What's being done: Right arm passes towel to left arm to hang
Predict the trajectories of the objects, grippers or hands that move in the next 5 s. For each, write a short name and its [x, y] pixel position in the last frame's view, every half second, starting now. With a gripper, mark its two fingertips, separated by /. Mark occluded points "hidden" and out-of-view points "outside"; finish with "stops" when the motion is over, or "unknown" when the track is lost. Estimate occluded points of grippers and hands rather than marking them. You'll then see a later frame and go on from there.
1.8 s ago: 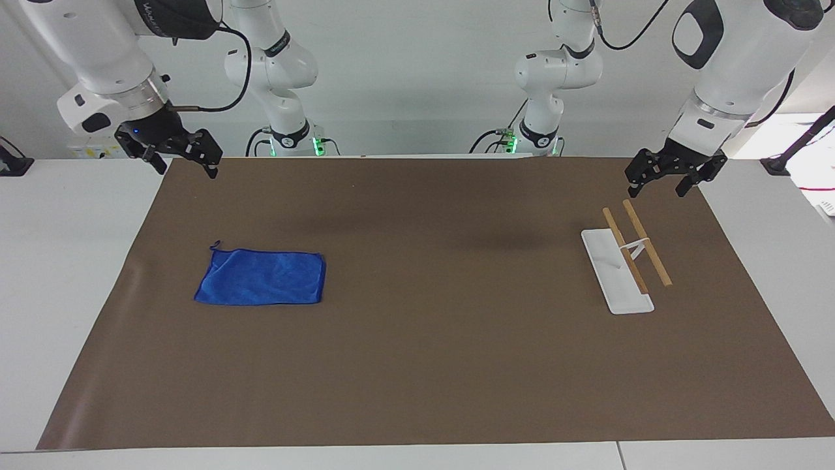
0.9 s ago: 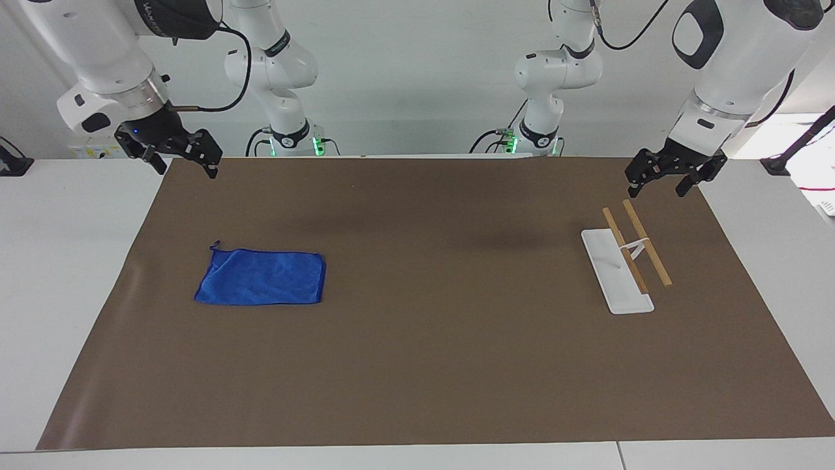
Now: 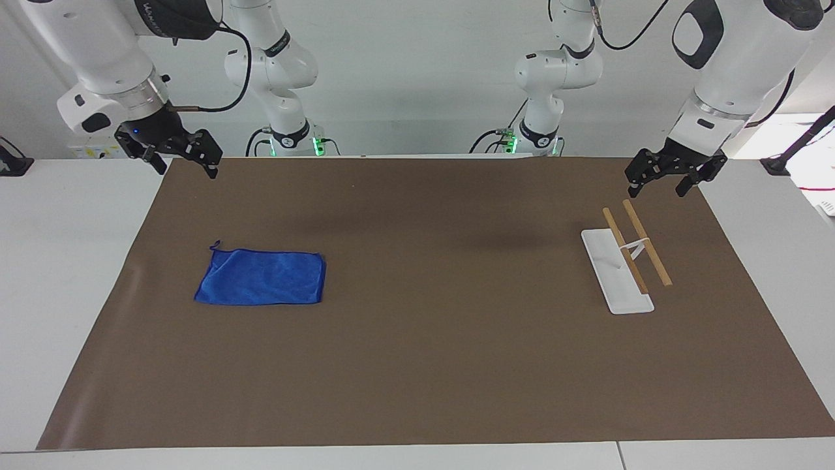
blue towel: [261, 277] [261, 277] [261, 277] [261, 277] [261, 277] [261, 277] [272, 278] [284, 275] [315, 261] [398, 243] [483, 240]
robot's left gripper: [635, 194]/[679, 193] [635, 194]/[679, 193] [635, 194]/[679, 193] [635, 194]/[679, 193] [635, 194]/[679, 193] [635, 194]/[679, 193] [632, 194]/[676, 192] [633, 193]/[677, 192] [636, 193]/[679, 191] [633, 193]/[676, 189] [596, 196]/[631, 195]
robot's right gripper: [166, 171]/[213, 175] [167, 172]/[214, 176] [178, 189]/[222, 193] [210, 231]/[249, 234] [223, 268]/[258, 268] [230, 276]/[263, 278] [247, 279]/[259, 279] [266, 267]/[268, 267] [298, 244]/[300, 245] [384, 229]/[386, 229] [475, 227]/[477, 228]

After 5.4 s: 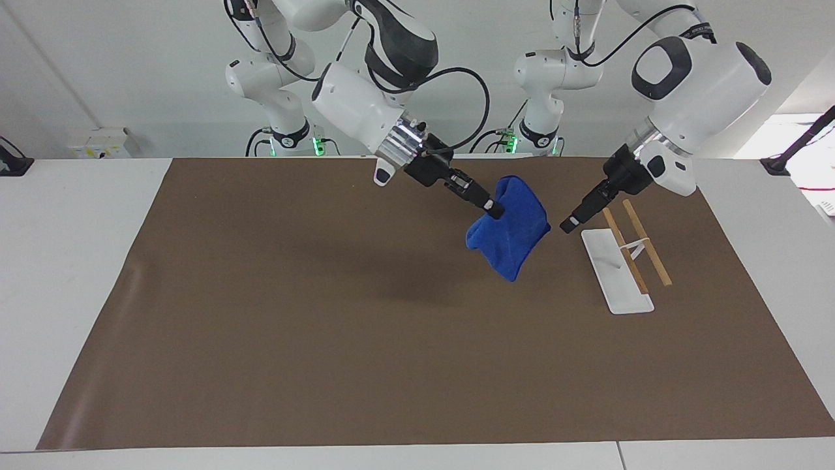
blue towel: [510, 227] [519, 222] [522, 222] [523, 223] [517, 237] [508, 257] [565, 266] [586, 256] [618, 252] [653, 254] [660, 255]
robot's left gripper: [567, 228]/[583, 214] [553, 252]/[545, 224] [552, 259]/[539, 230] [545, 258]/[535, 237] [542, 251]/[542, 250] [550, 252]/[550, 251] [586, 248]/[586, 247] [602, 247]/[603, 247] [644, 249]/[644, 249] [706, 243]/[706, 242] [711, 240]/[710, 239]
robot's right gripper: [498, 215]/[499, 216] [512, 206]/[513, 206] [514, 205]/[515, 206] [514, 207]/[515, 208] [513, 208]/[514, 209] [484, 227]/[492, 228] [361, 271]/[396, 270] [244, 261]/[290, 263] [162, 193]/[213, 196] [163, 181]/[209, 188] [166, 175]/[212, 184]

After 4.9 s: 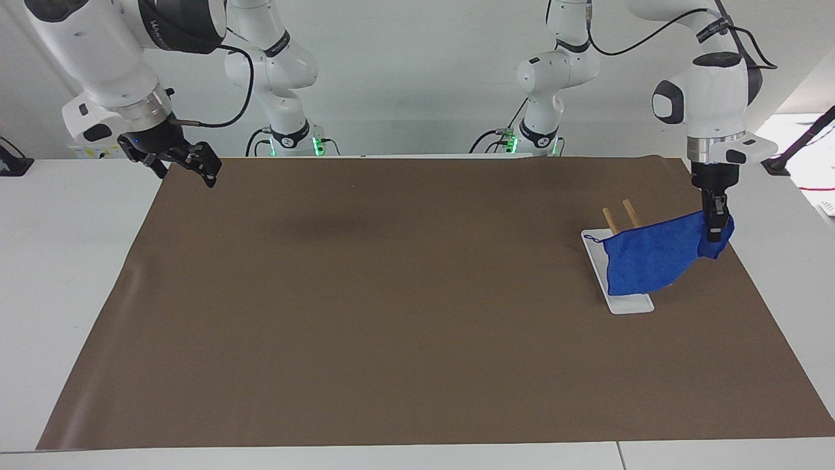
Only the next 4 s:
blue towel: [663, 253] [652, 259] [647, 263] [637, 267] stops
robot's left gripper: [716, 240]/[715, 239] [695, 241]/[695, 240] [692, 246]/[691, 238] [717, 254]/[714, 229] [659, 255]/[683, 237] [638, 219]/[676, 211] [633, 193]/[675, 190] [629, 188]/[671, 186] [631, 187]/[674, 186]

